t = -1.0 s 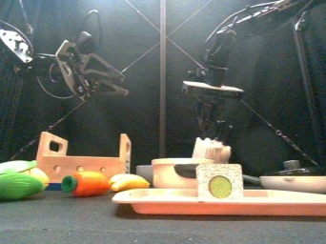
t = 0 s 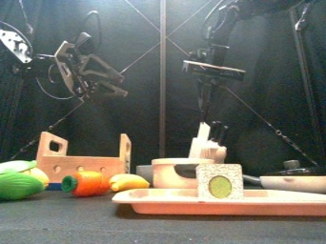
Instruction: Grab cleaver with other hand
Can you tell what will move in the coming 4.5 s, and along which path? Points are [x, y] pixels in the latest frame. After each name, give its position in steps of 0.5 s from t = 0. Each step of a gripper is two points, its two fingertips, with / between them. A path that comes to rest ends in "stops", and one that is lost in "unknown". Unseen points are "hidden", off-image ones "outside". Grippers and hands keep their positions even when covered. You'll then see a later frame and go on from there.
white-bladed cleaver with black handle: [202, 135] [205, 118] [207, 100] [207, 85] [206, 69] [205, 68] [200, 61] stops
left gripper: [124, 78]/[127, 94] [123, 79]/[127, 94] [122, 80]/[126, 95] [123, 73]/[128, 89] [124, 67]/[130, 82] [140, 60]/[145, 75] [163, 59]/[164, 76] [173, 64]/[171, 79] [174, 69]/[172, 73] [174, 69]/[172, 73]
right gripper: [203, 114]/[207, 115] [208, 94]/[212, 96] [212, 75]/[216, 76] [222, 60]/[226, 63] [231, 46]/[235, 51] [234, 43]/[237, 48] [229, 36]/[232, 41] [228, 36]/[231, 41] [229, 36]/[232, 42] [230, 39]/[234, 46]

